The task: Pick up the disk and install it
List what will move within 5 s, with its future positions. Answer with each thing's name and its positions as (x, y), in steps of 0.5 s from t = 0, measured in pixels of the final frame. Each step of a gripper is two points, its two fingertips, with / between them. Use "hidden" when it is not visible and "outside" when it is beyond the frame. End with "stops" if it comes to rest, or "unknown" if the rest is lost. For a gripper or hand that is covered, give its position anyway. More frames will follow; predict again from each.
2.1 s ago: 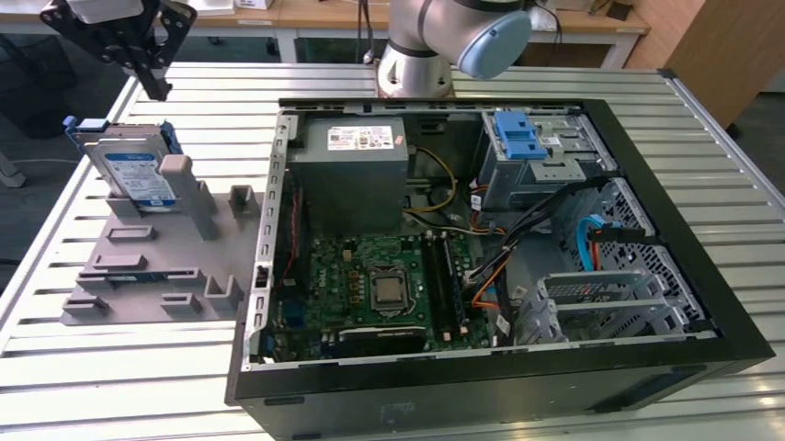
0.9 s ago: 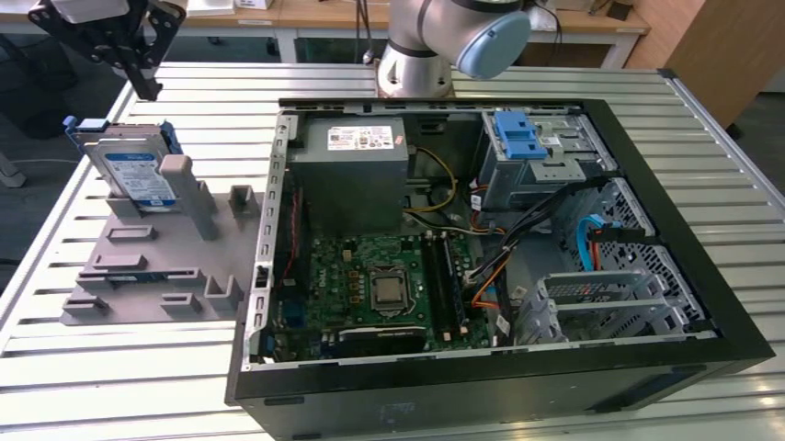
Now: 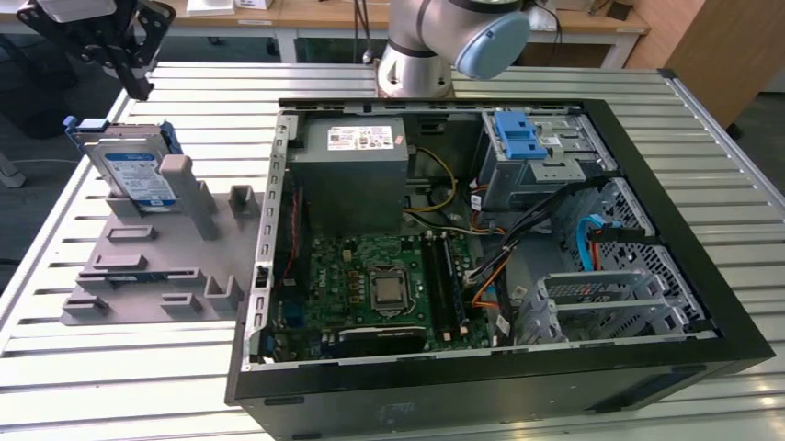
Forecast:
gripper: (146, 98)/(146, 98) (142, 97)/(141, 97) (137, 97)/(137, 97) (132, 96)/(131, 96) (126, 96)/(126, 96) (120, 96)/(120, 96) (115, 97)/(114, 97) (114, 97)/(113, 97) (112, 99)/(111, 99) (108, 103)/(107, 103) (100, 104)/(99, 104)

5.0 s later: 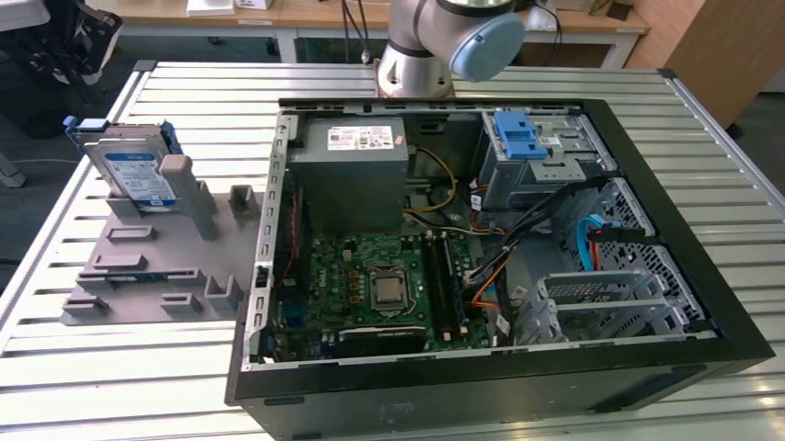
gripper: (100, 104)/(99, 104) (96, 104)/(95, 104) (95, 104)/(95, 104) (93, 103)/(92, 103) (88, 104)/(87, 104) (82, 104)/(81, 104) stops

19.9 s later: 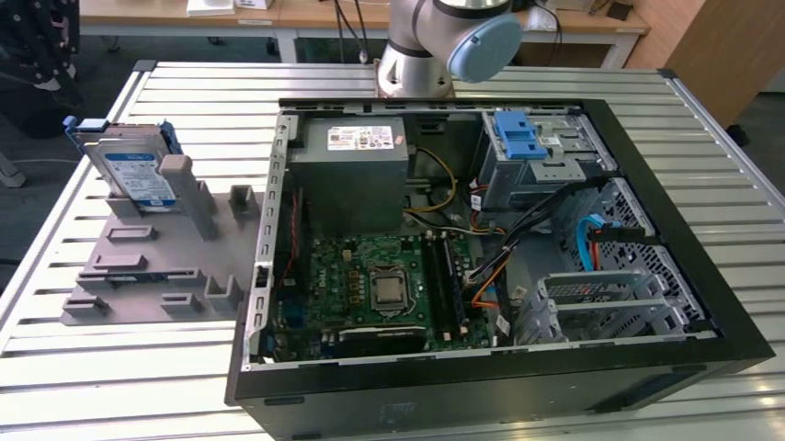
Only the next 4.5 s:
gripper: (75, 106)/(75, 106) (76, 106)/(75, 106) (76, 106)/(75, 107) (80, 101)/(71, 112) (85, 93)/(64, 117) (90, 93)/(65, 123) (92, 96)/(68, 127) (93, 100)/(69, 130) (96, 104)/(73, 135) (99, 109)/(77, 140)

